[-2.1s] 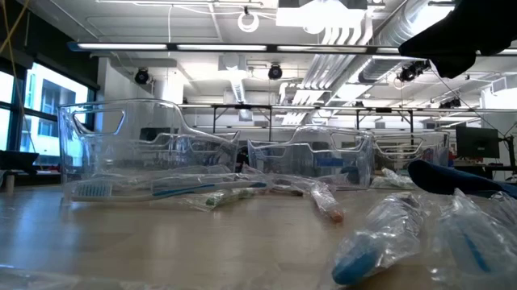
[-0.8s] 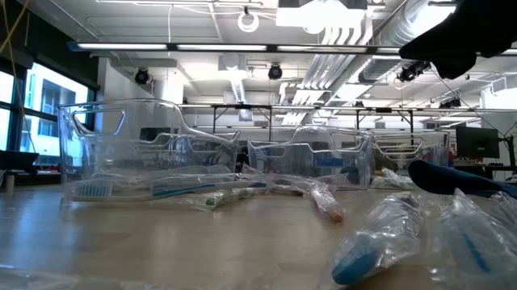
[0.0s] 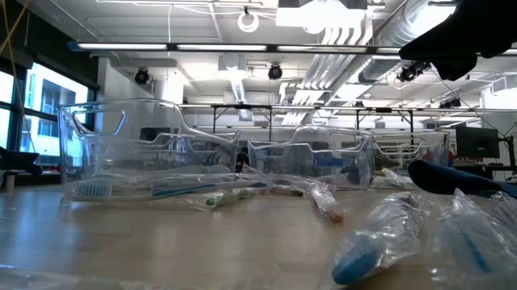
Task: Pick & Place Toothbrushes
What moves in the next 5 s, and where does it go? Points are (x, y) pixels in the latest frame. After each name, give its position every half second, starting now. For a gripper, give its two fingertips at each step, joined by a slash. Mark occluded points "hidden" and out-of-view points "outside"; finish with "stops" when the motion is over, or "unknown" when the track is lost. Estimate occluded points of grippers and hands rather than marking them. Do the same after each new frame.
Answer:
robot's left gripper: outside outside outside outside outside outside outside outside outside (61, 48)/(59, 45) outside
robot's right gripper: (402, 53)/(402, 54) (404, 59)/(403, 59) (404, 62)/(404, 62) (404, 62)/(404, 62) (404, 62)/(404, 63) stops

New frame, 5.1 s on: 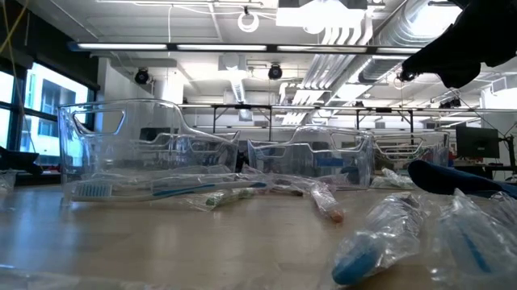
wrapped green and white toothbrush: hidden hidden (298, 23) (305, 22) (307, 24) (310, 30) stops
robot's right gripper: (405, 66)/(405, 66) (404, 61)/(403, 62) (400, 44)/(400, 44) (365, 10)/(364, 14) outside outside outside outside stops

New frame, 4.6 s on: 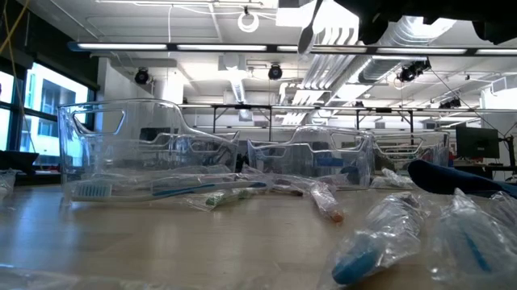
wrapped green and white toothbrush: (309, 28) (309, 28) (309, 28) (314, 34) (341, 41) (375, 53) (381, 92) (388, 129) (393, 148) (396, 170) (395, 175)
robot's left gripper: outside outside outside outside outside (260, 14)/(261, 8) outside stops
robot's right gripper: outside outside outside (317, 0)/(317, 2) (339, 15)/(339, 16) (380, 35)/(381, 36) (374, 87)/(375, 87) (384, 124)/(385, 125) (387, 133)/(391, 135) (380, 125)/(391, 129) (379, 104)/(387, 110)

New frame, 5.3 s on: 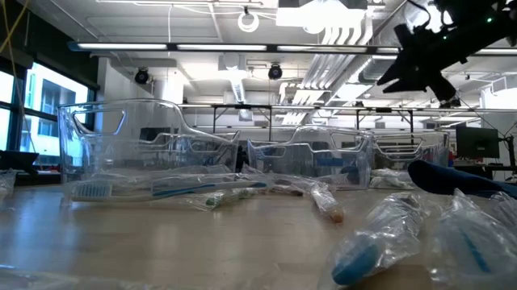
robot's left gripper: outside outside outside outside outside outside (228, 25)/(221, 14) outside (230, 17)/(230, 17) (221, 25)/(221, 25) (221, 25)/(221, 24)
robot's right gripper: (379, 83)/(385, 89) (382, 55)/(382, 57) (381, 42)/(381, 43) (358, 40)/(358, 40) (333, 31)/(333, 31) (343, 31)/(343, 31) (346, 22)/(345, 23) stops

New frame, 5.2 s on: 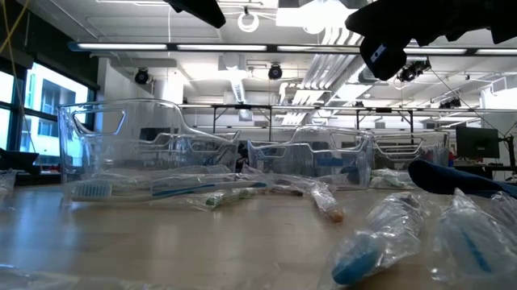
robot's left gripper: (222, 24)/(222, 24) (222, 24)/(222, 24) (222, 25)/(221, 23) (225, 28)/(219, 19) (239, 14)/(235, 0) (246, 34)/(244, 24) (250, 121)/(252, 118) (247, 163)/(251, 163) (241, 173)/(245, 174) (235, 191)/(238, 193) (234, 192)/(237, 194)
robot's right gripper: (346, 24)/(346, 25) (346, 24)/(346, 25) (346, 24)/(346, 25) (346, 24)/(346, 25) (346, 24)/(346, 25) (346, 24)/(346, 25) (346, 25)/(346, 25) (347, 30)/(347, 30) (346, 32)/(345, 33) stops

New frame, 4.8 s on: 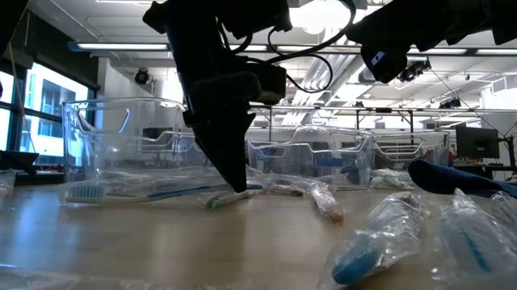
wrapped blue and white toothbrush: (162, 192) (162, 192) (162, 192) (163, 192) (171, 188) (190, 163) (231, 97) (257, 37) (208, 70) (195, 126) (184, 164)
clear plastic bin: (149, 149) (149, 149) (149, 149) (149, 149) (151, 149) (157, 149) (166, 150) (166, 150) (167, 150) (173, 150) (178, 151)
robot's left gripper: (234, 191)/(238, 194) (234, 192)/(237, 194) (233, 193)/(236, 195) (233, 193)/(236, 195) (234, 194)/(235, 195) (253, 161)/(254, 161) (294, 86)/(294, 84) (302, 23)/(303, 20) (255, 58)/(256, 57) (244, 106)/(244, 106) (228, 151)/(228, 151)
robot's right gripper: (347, 35)/(346, 35) (347, 35)/(346, 35) (347, 35)/(347, 35) (347, 35)/(347, 35) (347, 35)/(347, 35) (347, 35)/(347, 35) (367, 43)/(366, 44) (380, 43)/(380, 44) (408, 61)/(408, 61) (404, 63)/(403, 63) (407, 70)/(406, 70)

